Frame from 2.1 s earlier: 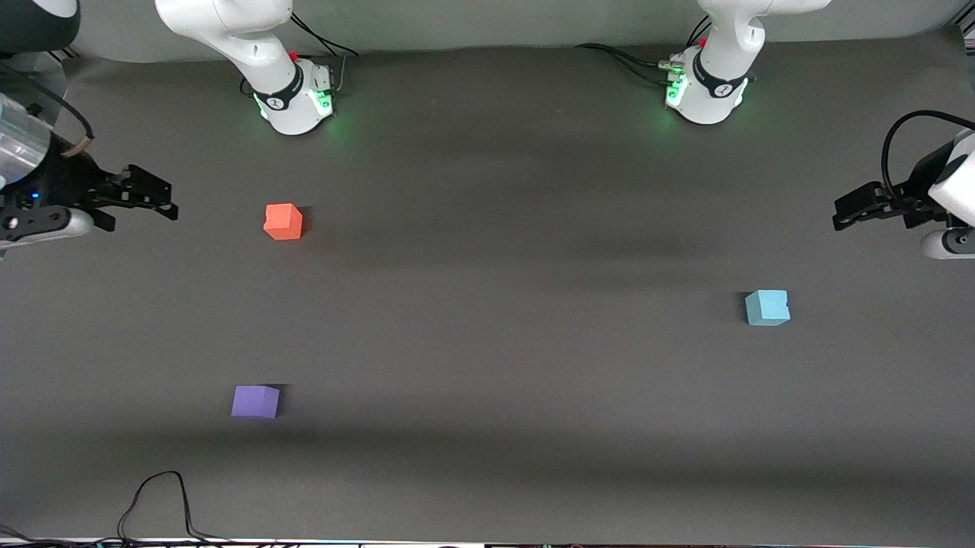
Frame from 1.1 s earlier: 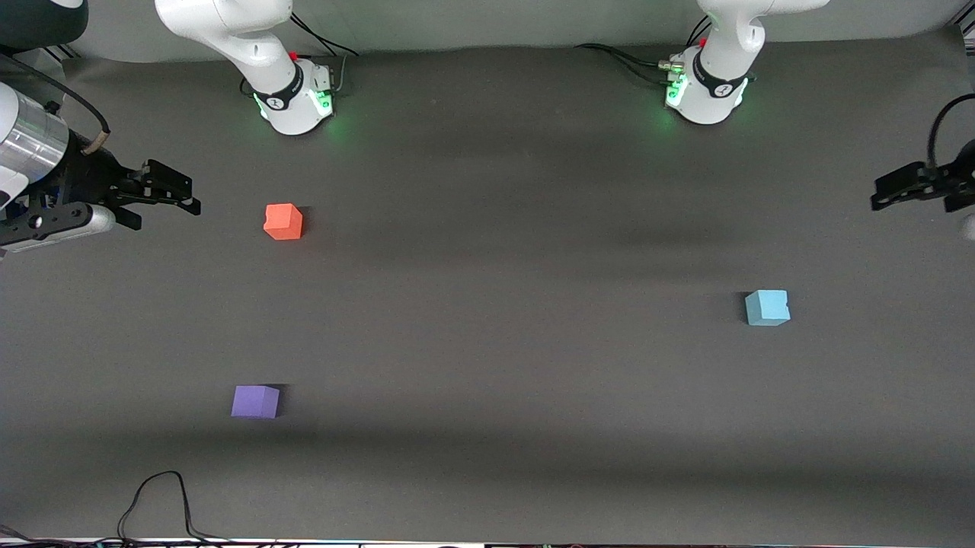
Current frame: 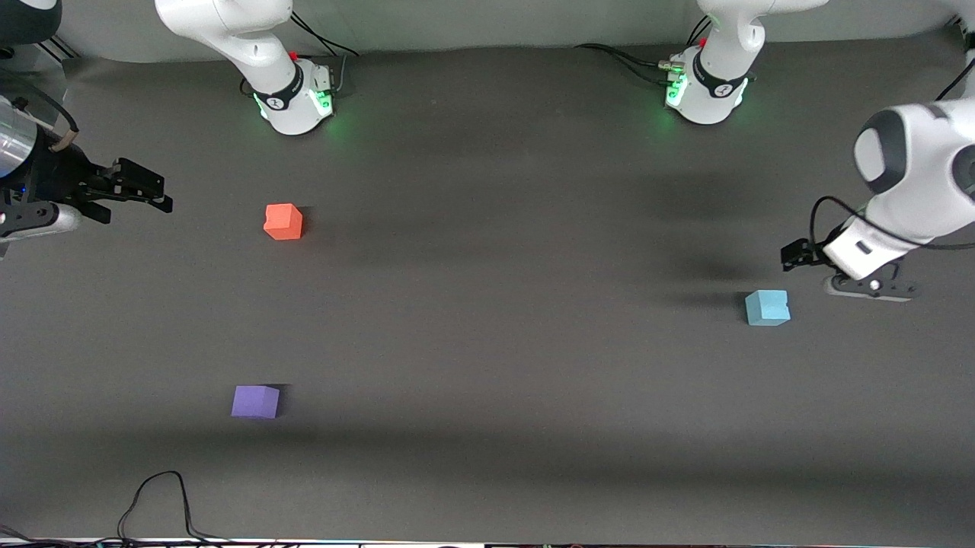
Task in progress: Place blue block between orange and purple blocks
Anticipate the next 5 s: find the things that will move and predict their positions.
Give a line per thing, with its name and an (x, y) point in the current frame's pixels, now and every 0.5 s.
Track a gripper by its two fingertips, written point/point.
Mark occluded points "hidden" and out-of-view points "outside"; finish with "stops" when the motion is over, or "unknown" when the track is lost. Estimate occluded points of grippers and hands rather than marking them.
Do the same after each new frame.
light blue block: (768, 307) (768, 307) (768, 307) (784, 307) (801, 303) (818, 282) hidden hidden hidden hidden hidden
robot's left gripper: (788, 267)/(837, 272) (764, 293)/(808, 297) (747, 308)/(788, 313) (756, 317)/(781, 320) (796, 306)/(825, 309) (752, 288)/(784, 287) (575, 270)/(604, 264) (459, 258)/(484, 253) (437, 261)/(460, 258) (440, 267)/(462, 264) (433, 274)/(473, 267)

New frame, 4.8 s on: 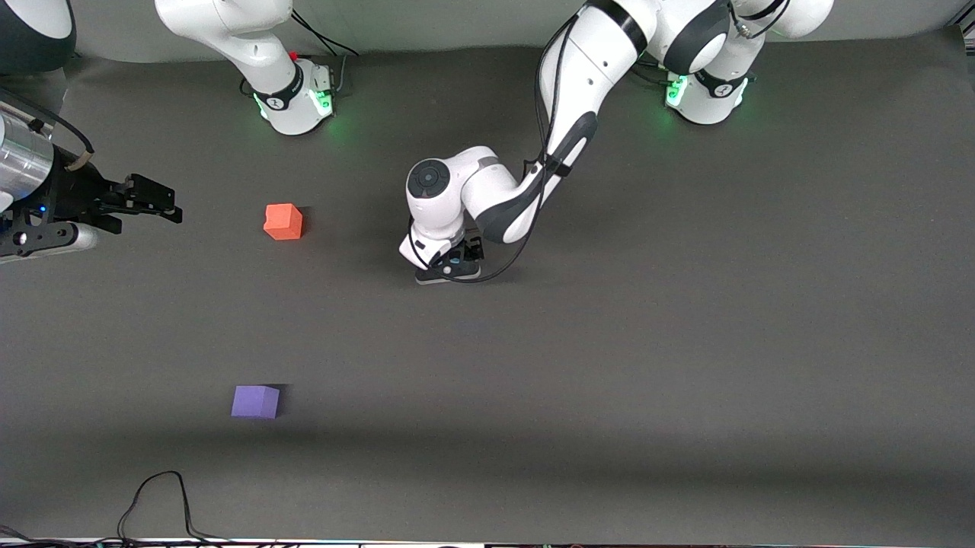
robot's left gripper: (433, 268)/(468, 263) (454, 273)/(500, 263) (627, 231)/(683, 221) (795, 199)/(853, 194) (831, 209)/(891, 204) (837, 212)/(899, 207) stops
robot's right gripper: (123, 227)/(179, 218) (124, 228)/(180, 218) (177, 212)/(234, 205) (315, 152)/(372, 150) (385, 158)/(439, 155) (415, 205)/(460, 200) (427, 230)/(468, 224) (430, 254)/(468, 247) (426, 272)/(465, 267) (433, 274)/(468, 270) (440, 272)/(466, 270)

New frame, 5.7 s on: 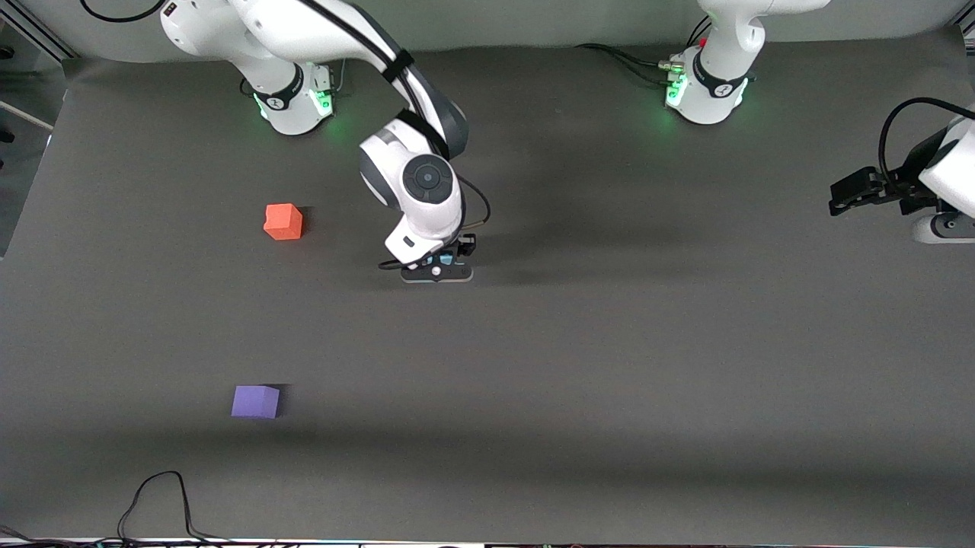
light blue block: (446, 251) (428, 225) (321, 218) (215, 211) (157, 226) (208, 262) (240, 292) (257, 302) (263, 304) stops
robot's right gripper: (428, 258)/(453, 258) (408, 233)/(438, 233) (327, 211)/(361, 208) (207, 217)/(240, 212) (142, 238)/(172, 233) (192, 275)/(219, 271) (227, 302)/(251, 301) (248, 313)/(270, 311) (253, 315)/(274, 312) (258, 315)/(278, 314) (246, 321)/(281, 318)

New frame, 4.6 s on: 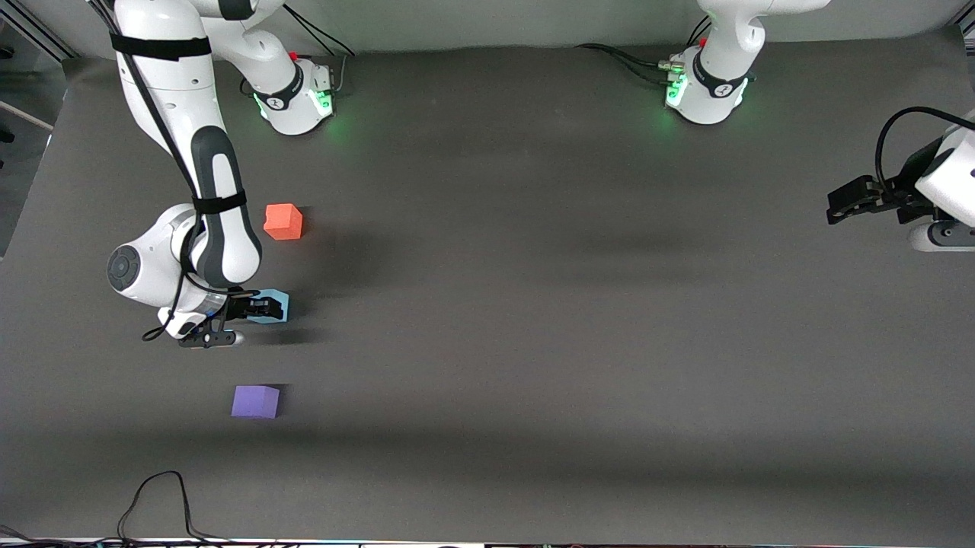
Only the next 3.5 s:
robot's right gripper: (257, 316)/(279, 314) (241, 322)/(277, 319) (207, 293)/(248, 283) (159, 253)/(209, 236) (139, 229)/(199, 213) (136, 229)/(195, 213) (131, 225)/(187, 208) (140, 225)/(194, 210)

